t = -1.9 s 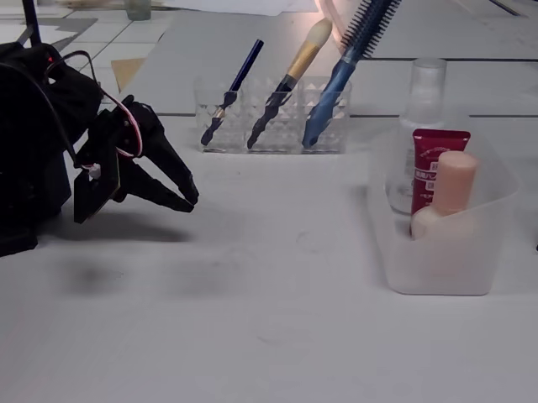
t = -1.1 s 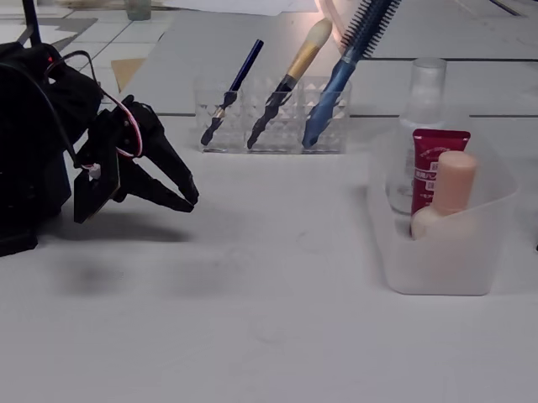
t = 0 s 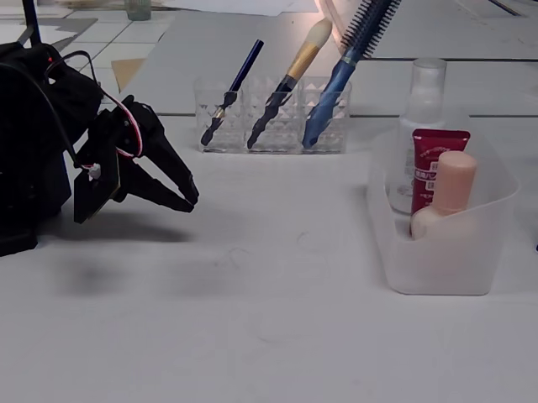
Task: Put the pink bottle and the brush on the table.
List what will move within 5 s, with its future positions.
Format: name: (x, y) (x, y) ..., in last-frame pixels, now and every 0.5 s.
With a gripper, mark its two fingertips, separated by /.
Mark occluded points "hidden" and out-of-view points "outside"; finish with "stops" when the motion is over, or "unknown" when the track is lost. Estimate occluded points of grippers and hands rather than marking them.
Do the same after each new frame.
gripper: (191, 208)/(191, 208) (191, 208)/(191, 208) (192, 207)/(192, 207) (192, 207)/(192, 207) (194, 206)/(194, 206) (196, 170)/(196, 170) (182, 140)/(182, 140) (200, 139)/(200, 139) (246, 133)/(246, 133) (296, 144)/(296, 144) (356, 145)/(357, 141)

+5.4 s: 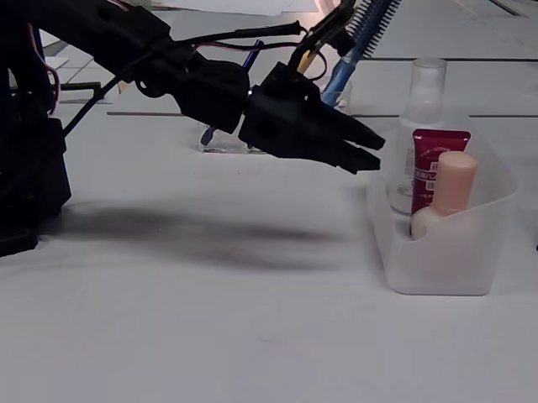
pink bottle: (446, 218) (446, 218) (446, 218) (447, 218) (447, 219) (448, 219) (448, 218) (449, 217) (444, 203) (435, 181) (403, 134)
gripper: (383, 162)/(385, 145) (423, 160)/(421, 135) (451, 185)/(446, 154) (466, 209)/(459, 176) (490, 204)/(479, 178) (500, 198)/(490, 181) (502, 190)/(494, 178) (500, 187)/(495, 180) (496, 195)/(492, 186) (494, 146)/(490, 137) (456, 87)/(454, 80)

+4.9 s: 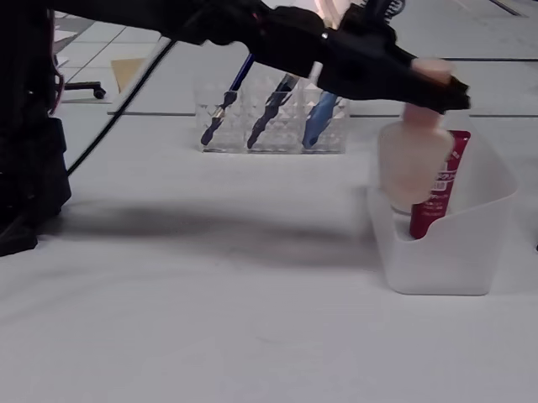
pink bottle: (419, 137) (339, 125) (256, 164) (171, 217) (100, 263) (86, 285) (73, 308) (63, 321) (56, 328) stops
gripper: (474, 94)/(472, 86) (389, 83)/(389, 76) (304, 125)/(310, 118) (215, 186)/(230, 179) (113, 245)/(138, 238) (45, 284)/(77, 277) (43, 314)/(76, 303) (49, 328)/(80, 317) (42, 339)/(74, 329) (41, 339)/(73, 329) (37, 341)/(91, 325)

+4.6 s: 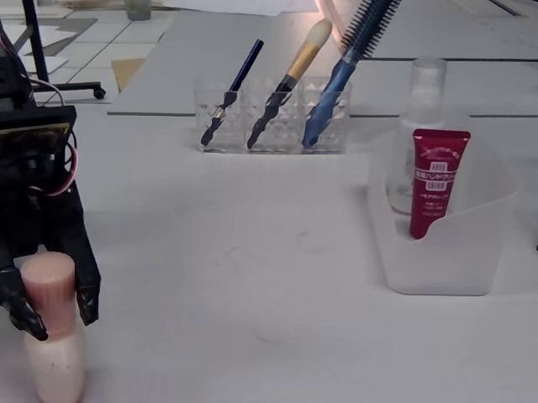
gripper: (41, 339)/(73, 329) (36, 339)/(102, 319) (35, 333)/(165, 295) (33, 324)/(180, 287) (21, 262)/(188, 240) (82, 201)/(223, 177) (218, 141)/(277, 114) (297, 73)/(295, 53) (313, 61)/(289, 45) (324, 50)/(294, 39) (325, 59)/(295, 49)

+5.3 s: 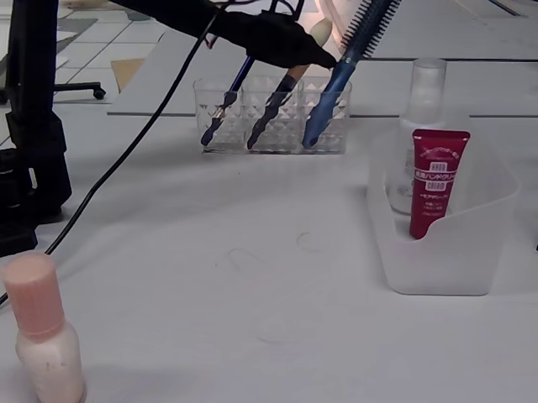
makeup brush with gold ferrule: (290, 81) (290, 81) (290, 81) (290, 80) (290, 70) (291, 44) (291, 17) (267, 23) (206, 79) (151, 136) (120, 196)
gripper: (335, 60)/(305, 51) (326, 68)/(305, 62) (327, 68)/(312, 64) (325, 68)/(319, 66) (325, 65)/(320, 63) (323, 24)/(318, 23) outside outside (281, 82)/(281, 80) (189, 153)/(192, 150) (133, 205)/(138, 201)

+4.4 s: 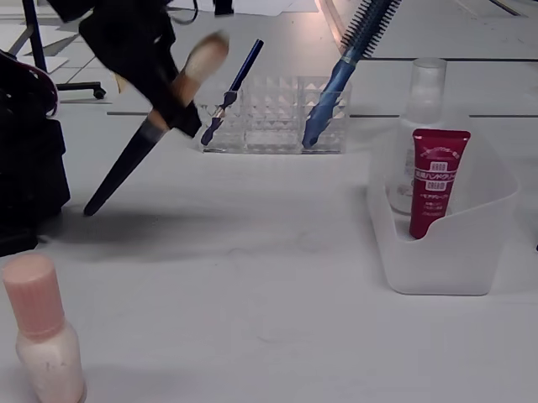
makeup brush with gold ferrule: (157, 124) (126, 184) (96, 245) (87, 276) (94, 289) (109, 295) (124, 307) (137, 326) (135, 326) stops
gripper: (202, 135)/(204, 132) (144, 200)/(148, 197) (99, 247)/(105, 243) (126, 305)/(130, 300) (130, 321)/(135, 315) (147, 333)/(154, 327) (160, 327)/(166, 321) (166, 332)/(185, 312) (170, 323)/(209, 285) (187, 302)/(250, 251) (261, 237)/(308, 196)

